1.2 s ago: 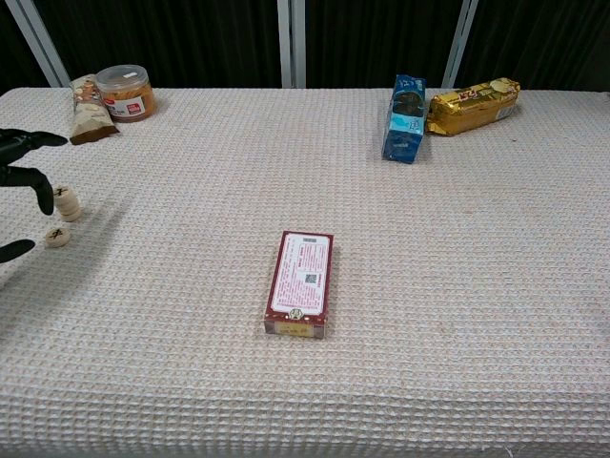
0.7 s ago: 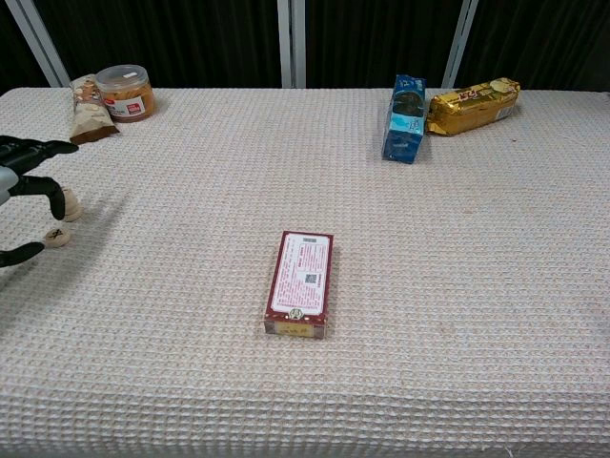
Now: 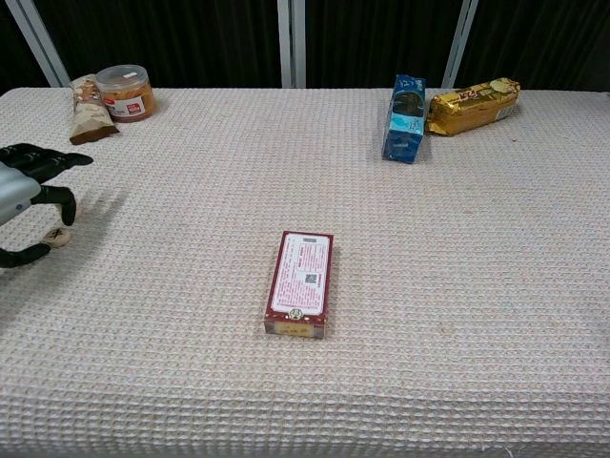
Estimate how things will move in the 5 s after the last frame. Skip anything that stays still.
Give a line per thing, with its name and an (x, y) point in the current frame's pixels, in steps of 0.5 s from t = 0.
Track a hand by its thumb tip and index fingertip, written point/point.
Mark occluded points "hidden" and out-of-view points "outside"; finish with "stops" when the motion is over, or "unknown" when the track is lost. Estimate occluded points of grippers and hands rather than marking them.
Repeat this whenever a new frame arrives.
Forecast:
round wooden Chinese chess piece: (57, 237) (57, 237) (54, 223) (49, 191) (58, 180) (59, 185) stops
left robot hand: (50, 248)/(69, 224) (51, 249)/(71, 227) (50, 235)/(67, 216) (46, 203)/(62, 183) (56, 191)/(71, 173) (56, 195)/(71, 177) (53, 197)/(67, 180) (51, 197)/(65, 181) (53, 198)/(69, 178) (37, 195)/(58, 169) (22, 194)/(46, 161)

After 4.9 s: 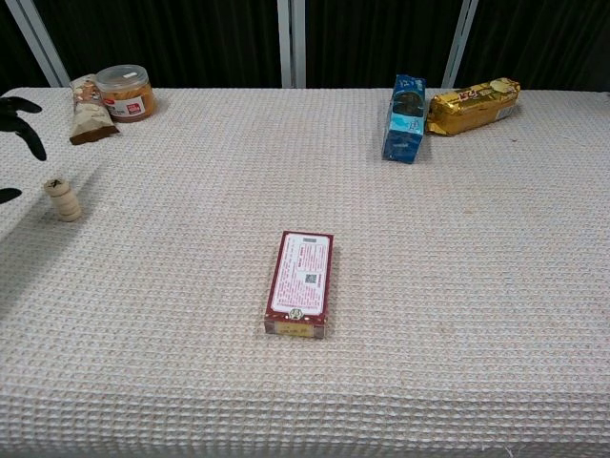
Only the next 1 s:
left robot hand: (20, 192)/(44, 159) (36, 206)/(60, 175) (40, 210)/(64, 179)

